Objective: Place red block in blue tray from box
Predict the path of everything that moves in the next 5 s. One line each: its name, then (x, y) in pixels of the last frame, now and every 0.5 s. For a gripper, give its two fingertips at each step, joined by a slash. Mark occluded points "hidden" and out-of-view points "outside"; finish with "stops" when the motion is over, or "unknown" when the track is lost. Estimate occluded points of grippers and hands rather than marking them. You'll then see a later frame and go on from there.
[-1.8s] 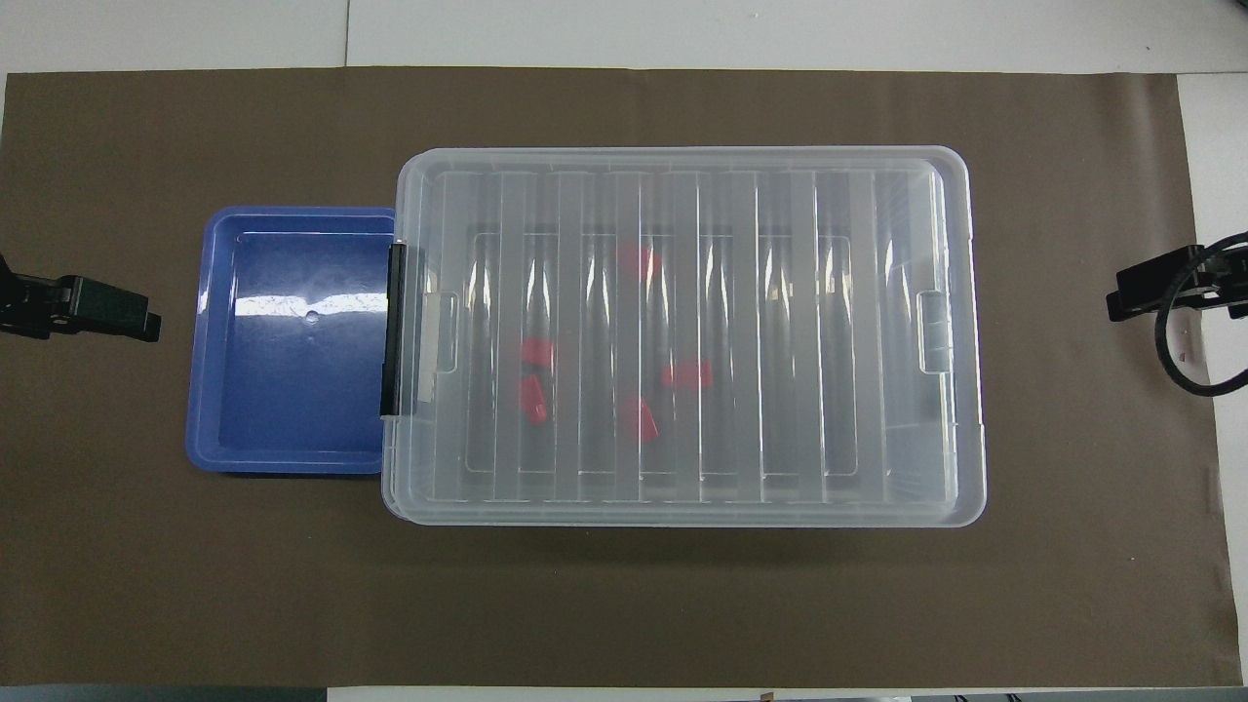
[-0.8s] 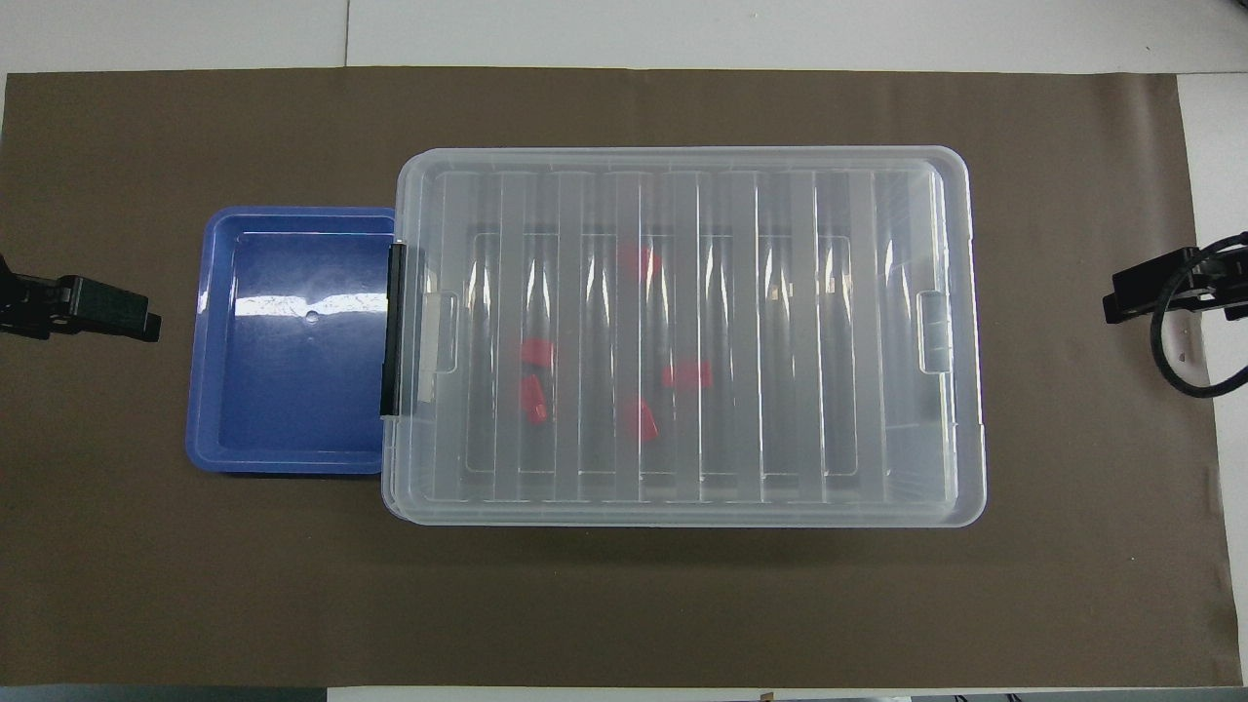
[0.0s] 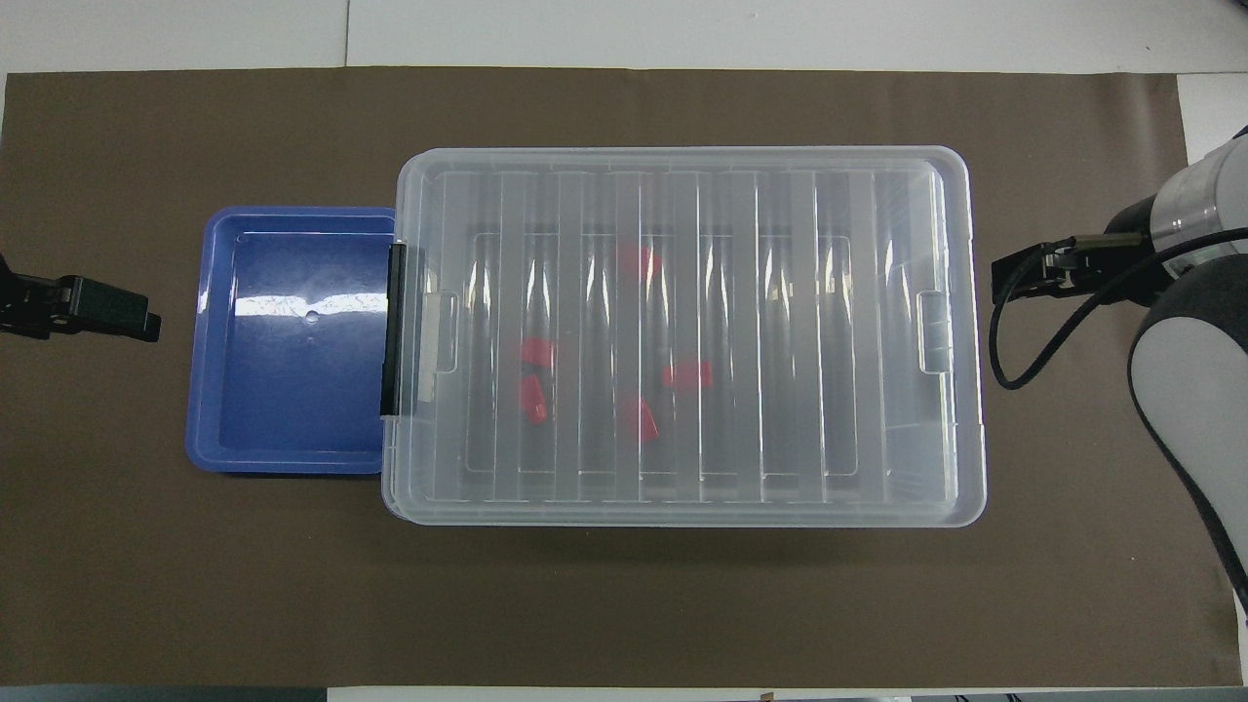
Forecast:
clear plastic box lid: (684, 335) (684, 335) (684, 335) (684, 335) (722, 335) (770, 335) (815, 337) (852, 340) (879, 341) (900, 341) (912, 341)
robot's left gripper: (141, 324)/(39, 324) (141, 324)/(39, 324) (141, 324)/(39, 324) (141, 324)/(39, 324) (141, 324)/(39, 324) (140, 325)/(38, 324) (139, 326)/(38, 326) (140, 326)/(39, 326) (195, 324)/(95, 317) (396, 354)/(296, 350) (507, 375)/(418, 376)
robot's right gripper: (1097, 290)/(1001, 290) (1035, 296)/(948, 296) (1020, 313)/(937, 313) (1033, 319)/(953, 317) (1069, 317)/(990, 319) (1117, 310)/(1038, 316) (1155, 309)/(1077, 319) (1196, 315)/(1118, 327) (1226, 316)/(1149, 333) (1243, 318)/(1167, 338) outside/(1177, 342)

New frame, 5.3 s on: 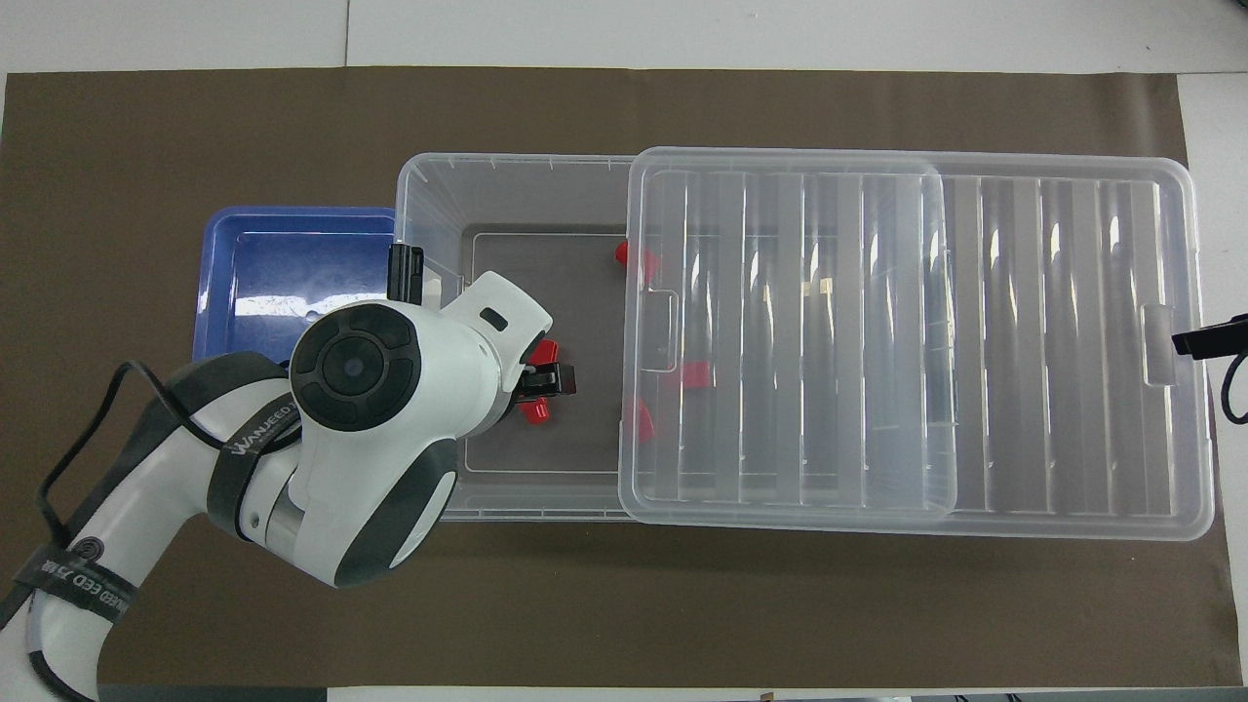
red block: (530, 398) (530, 398) hidden hidden hidden (449, 357) (333, 328) (271, 320) (289, 320) (304, 320) (304, 320)
robot's left gripper: (545, 377)/(464, 388) (566, 383)/(494, 398) (575, 400)/(509, 413) (548, 398)/(523, 404) (534, 398)/(508, 405) (466, 376)/(436, 385) (317, 345)/(286, 349) (288, 333)/(262, 332) (312, 327)/(288, 325) (303, 306)/(232, 299) (220, 283)/(128, 271)
robot's right gripper: outside/(1179, 340) outside/(1166, 304) (1189, 291)/(1094, 295) (1151, 299)/(1054, 296) (1155, 286)/(1056, 285) (1215, 283)/(1113, 283) outside (1243, 320)/(1242, 320) (1220, 327)/(1219, 327) (1189, 323)/(1188, 323) (1198, 316)/(1197, 316)

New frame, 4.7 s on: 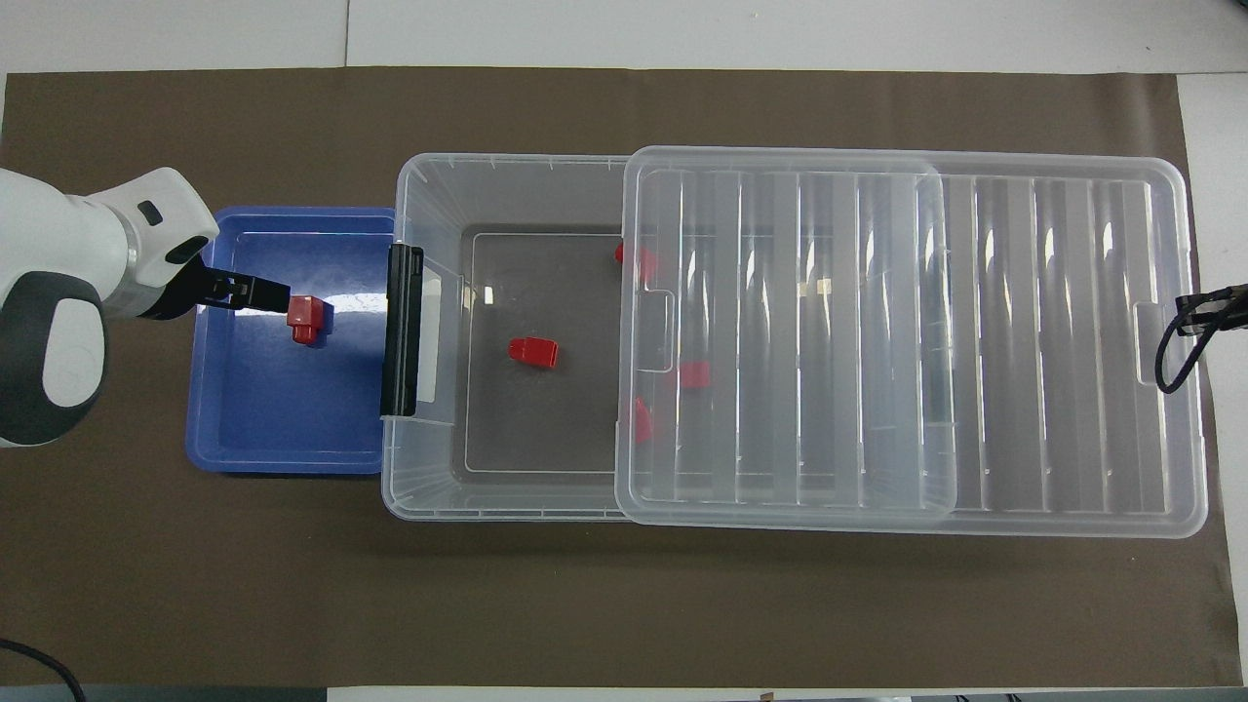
clear plastic box lid: (911, 341) (911, 341) (906, 340) (868, 336) (816, 333) (772, 333) (735, 334) (702, 335) (684, 335) stops
robot's left gripper: (276, 296)/(198, 286) (188, 286)/(90, 273) (135, 306)/(35, 299) stops
robot's right gripper: (1182, 323)/(1182, 323) (1219, 320)/(1218, 320) (1201, 338)/(1201, 338) (1156, 324)/(1155, 324) (1097, 315)/(1096, 315) (1056, 312)/(1055, 312) (1026, 312)/(1025, 312) (996, 313)/(995, 313) (983, 315)/(982, 315) (983, 315)/(982, 315) (1049, 313)/(1045, 312)

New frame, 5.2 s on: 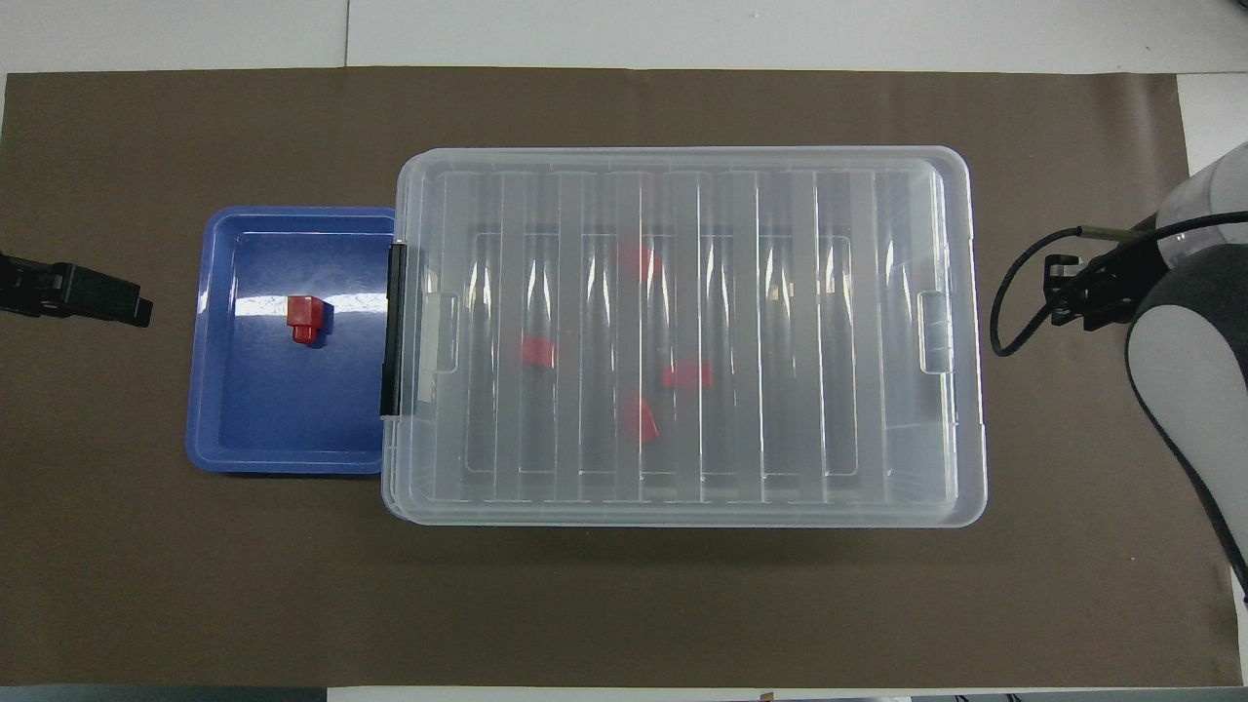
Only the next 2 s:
robot's right gripper: (1085, 316)/(1061, 313) (1176, 324)/(1068, 309) (1206, 307)/(1097, 303) (1197, 306)/(1090, 302) (1186, 306)/(1081, 301)

